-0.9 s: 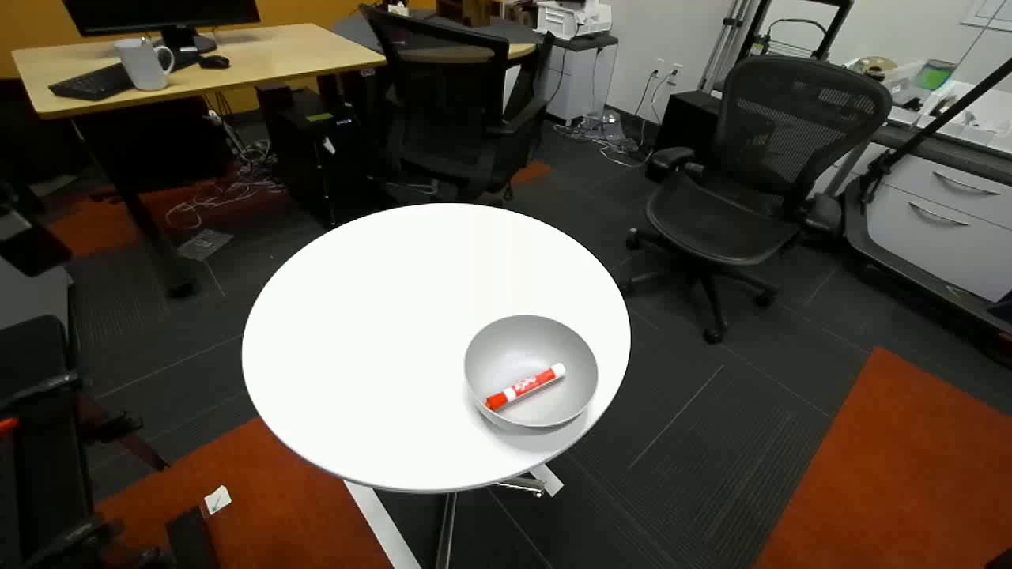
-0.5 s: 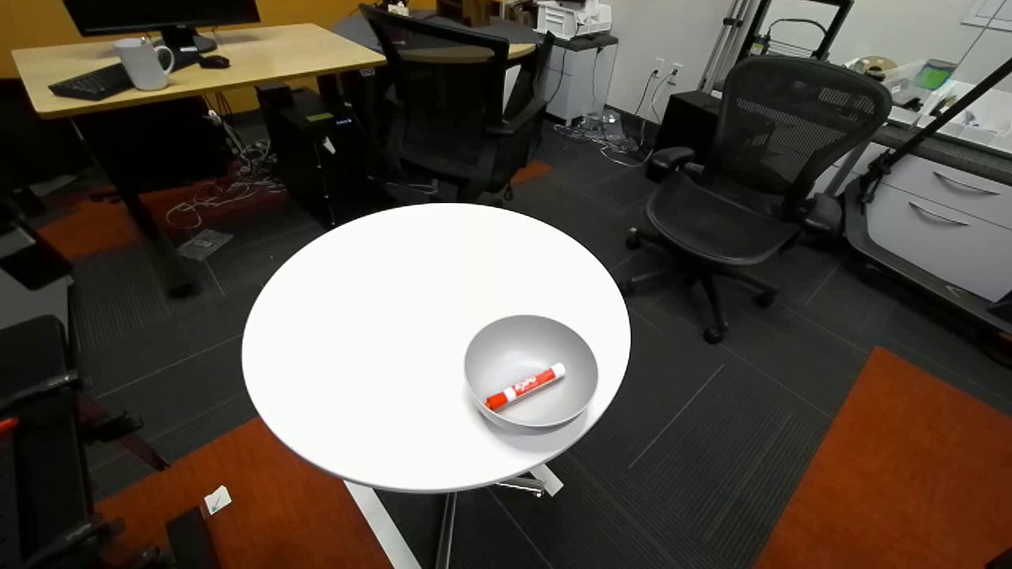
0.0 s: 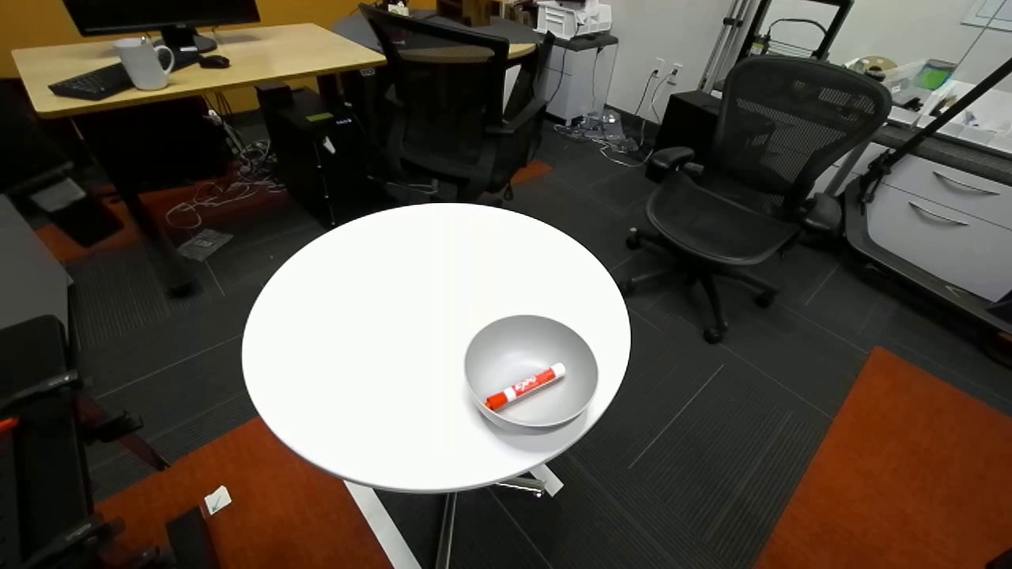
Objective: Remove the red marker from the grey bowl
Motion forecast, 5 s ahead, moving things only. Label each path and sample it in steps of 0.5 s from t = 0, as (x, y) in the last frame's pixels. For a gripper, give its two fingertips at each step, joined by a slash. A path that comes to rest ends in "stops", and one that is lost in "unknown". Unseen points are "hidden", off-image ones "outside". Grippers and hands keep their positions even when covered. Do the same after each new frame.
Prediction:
red marker: (525, 387) (525, 387) (525, 387) (525, 387) (525, 387) (525, 387) (525, 387) (525, 387) (526, 388) (532, 387) (541, 330)
gripper: (114, 228)/(68, 184) (307, 216)/(248, 182) (456, 259)/(399, 216) (539, 305)/(486, 260) (561, 347)/(511, 303) (562, 377)/(515, 332) (558, 393)/(513, 348) (558, 403)/(515, 358) (550, 402)/(526, 376) (541, 396)/(533, 387) (562, 356)/(552, 347)

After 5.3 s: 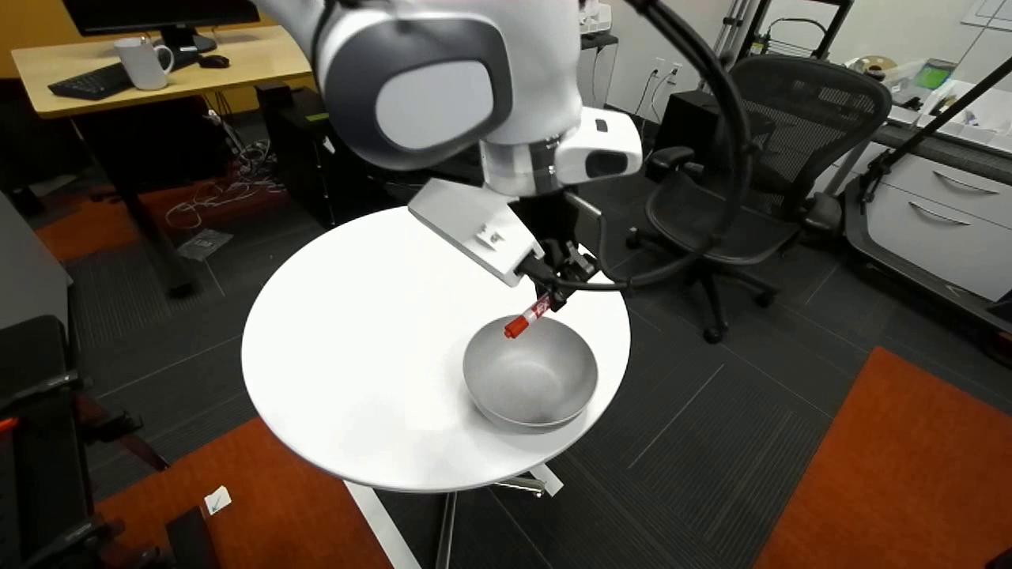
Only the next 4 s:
red marker: (546, 300) (471, 222) (411, 193) (374, 205) (375, 221) (375, 232) (373, 234) stops
gripper: (560, 309)/(549, 302) (490, 220)/(478, 216) (422, 189)/(410, 189) (382, 202)/(371, 203) (382, 219)/(372, 221) (382, 229)/(372, 231) (387, 225)/(364, 231) (436, 184)/(390, 199) (462, 143)/(408, 161)

